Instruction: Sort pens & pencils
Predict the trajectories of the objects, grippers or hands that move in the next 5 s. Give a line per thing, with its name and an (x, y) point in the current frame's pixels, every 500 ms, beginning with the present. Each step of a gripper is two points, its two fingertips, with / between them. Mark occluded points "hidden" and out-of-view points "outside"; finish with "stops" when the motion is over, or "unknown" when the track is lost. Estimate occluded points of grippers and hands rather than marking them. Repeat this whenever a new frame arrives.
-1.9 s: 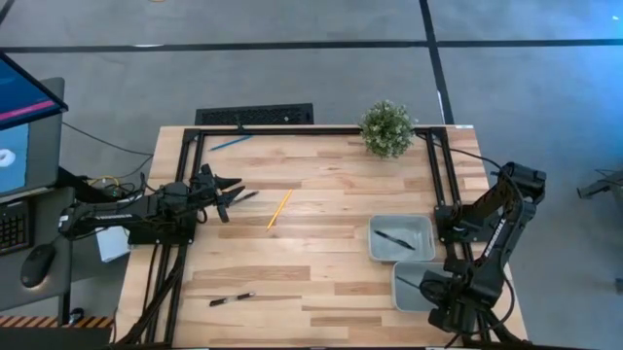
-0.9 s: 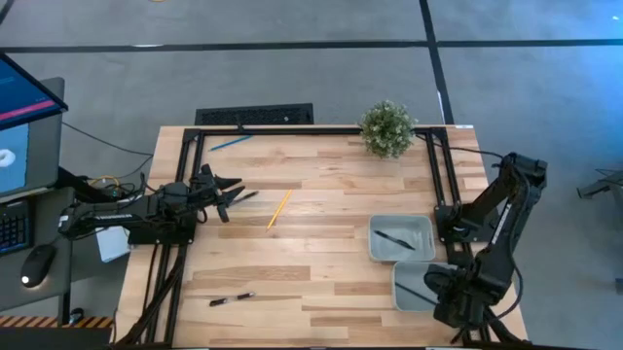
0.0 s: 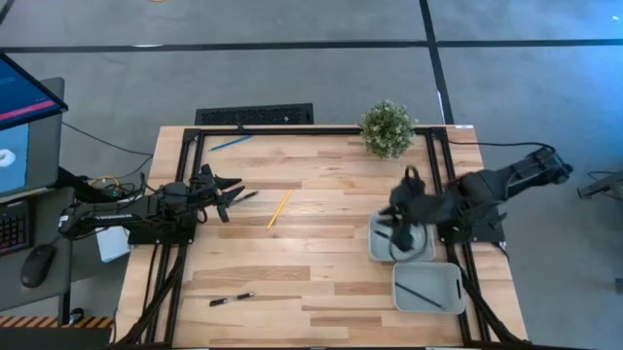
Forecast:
robot's left gripper: (242, 181)/(245, 187) (242, 181)/(245, 187) (243, 182)/(245, 189) (243, 182)/(245, 188) (243, 182)/(245, 188) (240, 182)/(243, 188) (242, 191)/(244, 197) (249, 196)/(251, 202) (264, 209)/(266, 214) (264, 209)/(268, 213) (266, 207)/(271, 210)
robot's right gripper: (377, 221)/(379, 213) (354, 169)/(357, 162) (354, 153)/(358, 145) (358, 141)/(362, 132) (349, 139)/(354, 131) (312, 144)/(315, 136) (303, 150)/(306, 142) stops

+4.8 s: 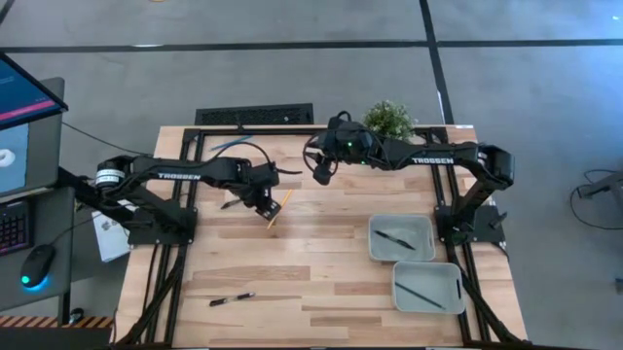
robot's left gripper: (263, 206)/(268, 210) (266, 203)/(271, 207) (265, 203)/(271, 206) (265, 203)/(275, 208) (264, 199)/(275, 203) (270, 212)/(281, 217) (265, 217)/(276, 223) (266, 218)/(275, 224) (270, 221)/(271, 222) (270, 221)/(271, 221) (270, 216)/(271, 216)
robot's right gripper: (303, 153)/(306, 145) (304, 154)/(307, 146) (304, 156)/(307, 148) (305, 157)/(307, 149) (305, 157)/(307, 148) (309, 155)/(311, 147) (310, 156)/(313, 148) (311, 156)/(313, 148) (311, 156)/(313, 148) (310, 156)/(313, 148) (316, 150)/(319, 143)

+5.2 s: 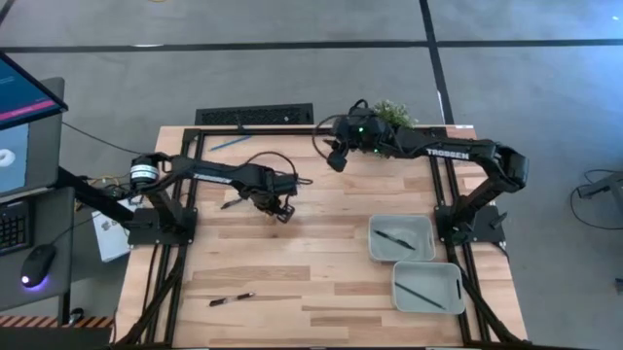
yellow pencil: (281, 199) hidden (303, 143) (306, 144) (308, 143) (308, 139) stops
robot's left gripper: (272, 208)/(272, 208) (285, 181)/(285, 181) (299, 160)/(299, 161) (303, 162)/(303, 162) (306, 161)/(306, 161) stops
robot's right gripper: (323, 141)/(327, 133) (331, 135)/(335, 129) (325, 151)/(328, 142) (317, 151)/(319, 137) (316, 144)/(319, 132) (314, 141)/(316, 127) (314, 140)/(316, 125) (298, 144)/(300, 129) (295, 143)/(299, 129) (296, 145)/(299, 134) (297, 142)/(298, 136)

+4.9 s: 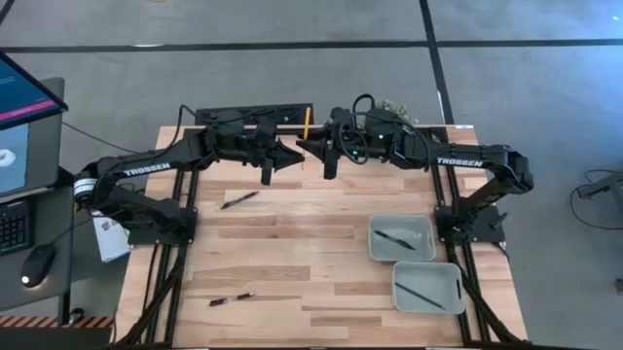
yellow pencil: (305, 138) (305, 138) (305, 140) (305, 143) hidden hidden hidden hidden (422, 281) (422, 285) (419, 289)
robot's left gripper: (304, 156)/(304, 157) (304, 156)/(304, 156) (304, 155)/(304, 155) (300, 164)/(300, 167) (269, 156)/(269, 160) (270, 153)/(271, 156) (287, 154)/(289, 158) (291, 153)/(293, 156) (290, 154)/(292, 157) (288, 156)/(290, 160) (289, 159)/(290, 162)
robot's right gripper: (297, 143)/(299, 136) (297, 140)/(298, 138) (297, 140)/(298, 138) (298, 143)/(299, 140) (324, 187)/(325, 184) (385, 237)/(386, 234) (425, 271)/(426, 268) (430, 280)/(431, 277) (419, 284)/(419, 281) stops

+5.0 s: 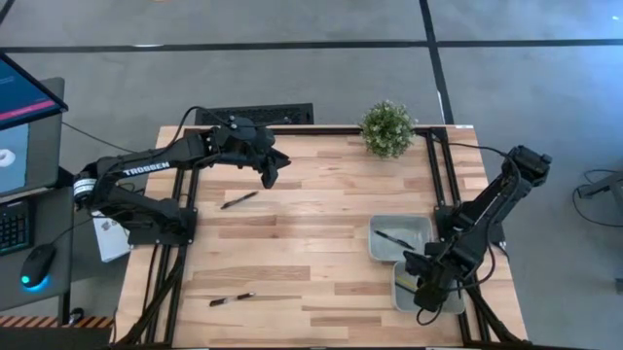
robot's left gripper: (289, 159)/(290, 162) (286, 164)/(287, 168) (256, 163)/(257, 167) (234, 162)/(237, 166) (221, 163)/(229, 176) (225, 178)/(234, 192) (229, 184)/(237, 198) (225, 195)/(233, 208) (227, 196)/(236, 208) (223, 202)/(232, 213) (227, 202)/(232, 211)
robot's right gripper: (418, 287)/(419, 283) (414, 270)/(414, 265) (360, 209)/(361, 205) (318, 167)/(320, 163) (308, 163)/(310, 159) (309, 159)/(311, 155) (307, 163)/(309, 160) stops

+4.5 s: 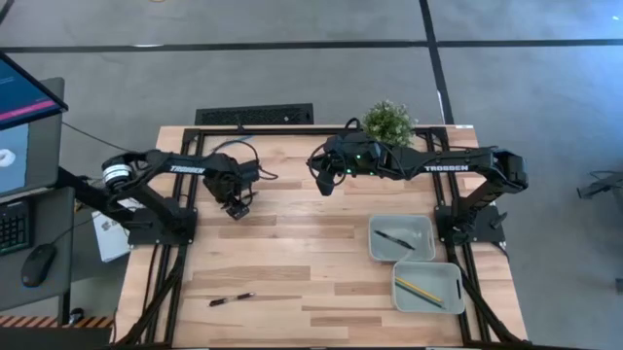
black pen: (239, 200) (239, 201) (239, 201) (240, 201) (254, 190) (269, 167) (279, 151) (281, 149) (283, 148) stops
robot's left gripper: (223, 202)/(232, 213) (227, 202)/(232, 211) (230, 205)/(231, 207) (232, 204)/(233, 206) (247, 200)/(248, 201) (278, 167)/(278, 169) (285, 163)/(285, 164) (287, 159)/(287, 161) stops
robot's right gripper: (306, 164)/(308, 160) (306, 164)/(308, 160) (306, 164)/(308, 160) (306, 164)/(308, 160) (308, 163)/(310, 160) (318, 146)/(320, 142) (318, 143)/(320, 136) (315, 143)/(318, 135) (315, 141)/(318, 134) (313, 131)/(319, 124) (296, 136)/(301, 128)

